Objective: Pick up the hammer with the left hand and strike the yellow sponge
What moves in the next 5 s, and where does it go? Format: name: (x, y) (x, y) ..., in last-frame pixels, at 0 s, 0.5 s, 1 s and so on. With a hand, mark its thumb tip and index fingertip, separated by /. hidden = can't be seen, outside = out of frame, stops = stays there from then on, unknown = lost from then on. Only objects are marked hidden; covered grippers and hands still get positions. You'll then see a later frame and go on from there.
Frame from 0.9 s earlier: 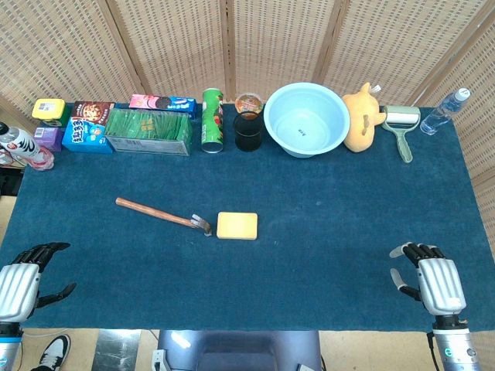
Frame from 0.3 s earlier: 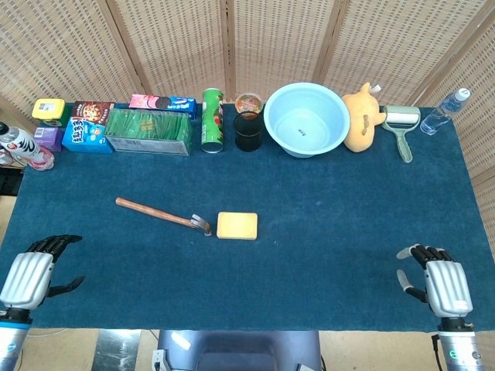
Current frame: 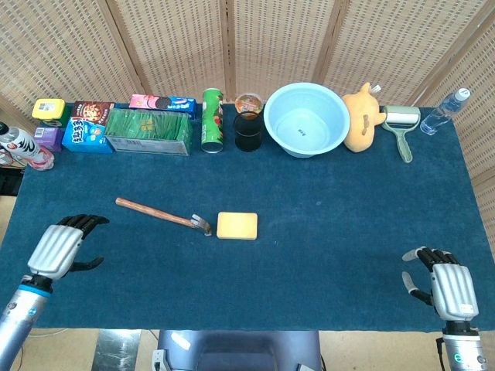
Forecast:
claw hammer with wooden handle: (165, 216) (165, 216) (165, 216) (165, 216) (165, 214) (166, 209) (164, 208) (161, 209) (167, 211) (172, 202) (181, 211)
left hand: (103, 258)/(109, 221) (140, 238)/(155, 206) (156, 228)/(170, 201) (162, 223)/(176, 203) (163, 220)/(175, 208) (166, 216)/(177, 204) (167, 215)/(179, 205) (166, 216)/(178, 207) (171, 218)/(183, 208) (174, 209)/(187, 199) (184, 217)/(195, 207)
right hand: (404, 272)/(403, 259) (414, 274)/(414, 260) (422, 276)/(422, 262) (427, 278)/(428, 264) (431, 280)/(432, 266) (433, 283)/(435, 269) (433, 284)/(434, 270) (431, 284)/(433, 271) (434, 285)/(435, 271) (436, 286)/(437, 272) (439, 288)/(441, 273)

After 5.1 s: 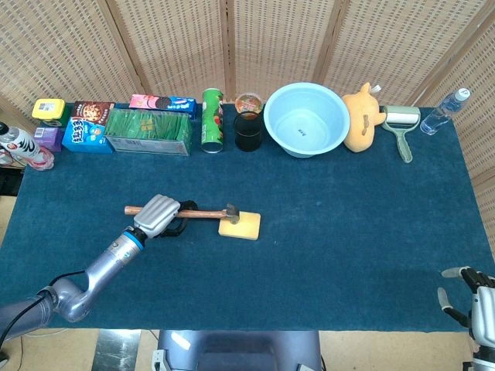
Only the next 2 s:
claw hammer with wooden handle: (183, 213) (182, 206) (135, 209) (141, 212) (171, 217)
left hand: (186, 220)/(197, 210) (186, 212)/(195, 202) (140, 215)/(149, 204) (145, 217)/(155, 206) (171, 238)/(183, 196)
right hand: (440, 288)/(442, 274) (440, 289)/(442, 275) (427, 284)/(428, 270) (429, 285)/(431, 271) (435, 287)/(436, 273)

